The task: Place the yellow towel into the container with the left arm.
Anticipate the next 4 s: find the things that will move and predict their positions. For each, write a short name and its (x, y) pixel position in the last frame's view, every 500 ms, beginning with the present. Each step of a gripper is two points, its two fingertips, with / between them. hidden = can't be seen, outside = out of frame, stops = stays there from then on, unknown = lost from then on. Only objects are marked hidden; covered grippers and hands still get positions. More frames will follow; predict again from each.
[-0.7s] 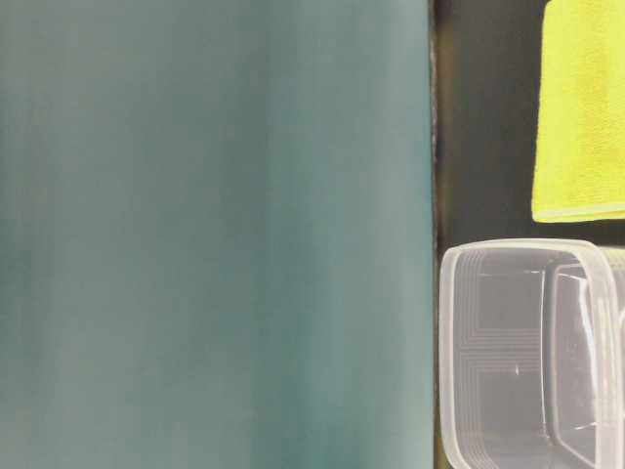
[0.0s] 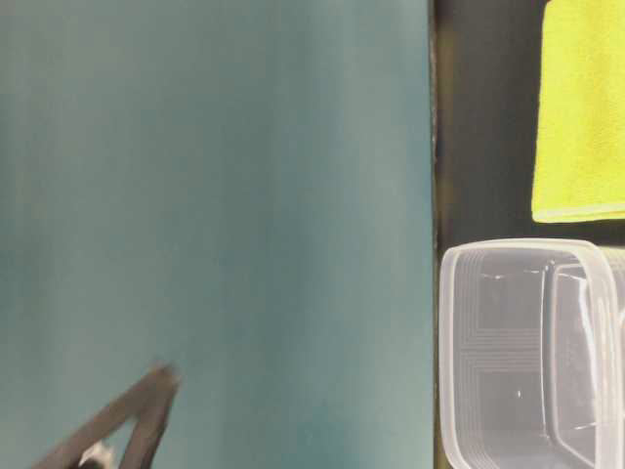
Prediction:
yellow towel: (584, 107) (584, 107) (584, 107) (587, 107) (593, 107) (577, 129) (482, 226) (388, 323) (379, 360)
black robot gripper: (164, 366)/(177, 375) (309, 244)/(317, 255) (454, 121)/(457, 135) (541, 47)/(541, 63) outside outside outside (328, 388)/(328, 399) (355, 386)/(355, 397)

